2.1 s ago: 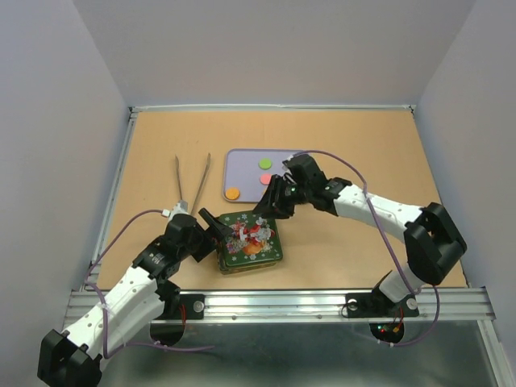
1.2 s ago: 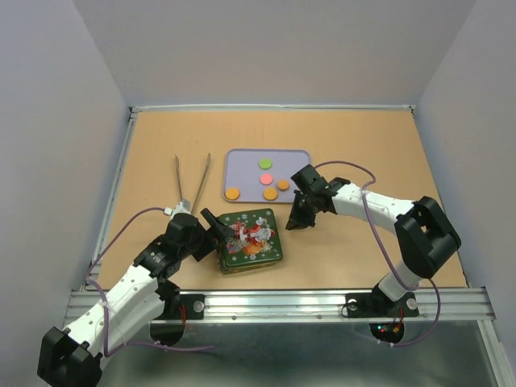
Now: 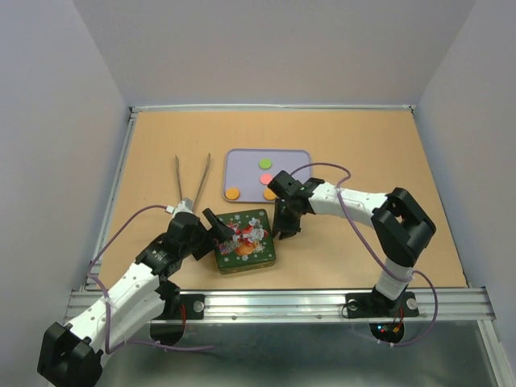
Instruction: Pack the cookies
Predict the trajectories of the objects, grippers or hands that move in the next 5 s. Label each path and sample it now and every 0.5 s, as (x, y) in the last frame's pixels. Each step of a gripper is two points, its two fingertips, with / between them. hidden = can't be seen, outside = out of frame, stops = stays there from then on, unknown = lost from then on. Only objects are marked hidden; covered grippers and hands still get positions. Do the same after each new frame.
robot's left gripper: (214, 244)/(233, 231) (214, 241)/(232, 228) (202, 230)/(221, 214) (184, 219)/(202, 201) (183, 226)/(200, 208) (183, 228)/(200, 210) (186, 228)/(204, 211) (198, 235)/(217, 220) (199, 235)/(219, 220) (197, 223)/(218, 209) (199, 208)/(213, 199)
robot's right gripper: (274, 237)/(281, 238) (284, 214)/(312, 219) (250, 232)/(250, 232) (230, 250)/(230, 250) (229, 263)/(229, 263) (227, 264)/(227, 264) (234, 230)/(234, 230) (253, 221)/(253, 221) (248, 221)/(248, 221) (251, 207)/(251, 207) (258, 190)/(258, 190)

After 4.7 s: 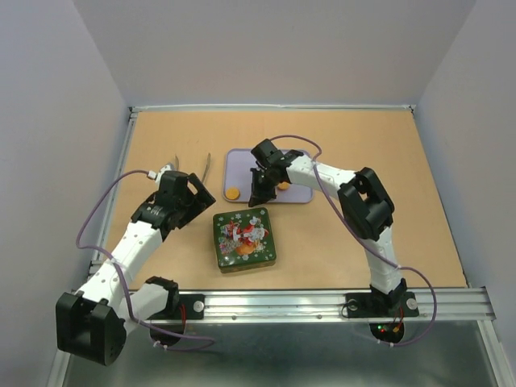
robot's left gripper: (193, 215)/(214, 200) (208, 201)/(208, 201) (217, 212)/(217, 212) (220, 213)/(220, 213) (218, 204)/(218, 204) (186, 182)/(211, 173) (147, 176)/(176, 165) (138, 199)/(163, 187) (142, 184)/(167, 174) (149, 173)/(174, 167) (153, 182)/(179, 176)
robot's right gripper: (251, 205)/(251, 205) (265, 182)/(265, 182) (285, 200)/(285, 200) (289, 204)/(289, 204) (290, 204)/(290, 204) (285, 188)/(307, 192) (302, 178)/(329, 182) (326, 175)/(355, 181) (340, 181)/(370, 188) (333, 183)/(364, 189) (341, 181)/(372, 187)

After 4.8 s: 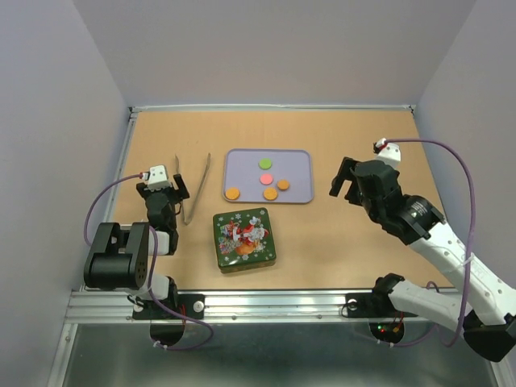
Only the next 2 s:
robot's right gripper: (338, 179)/(368, 187) (347, 178)/(376, 184) (361, 188)/(388, 196) stops

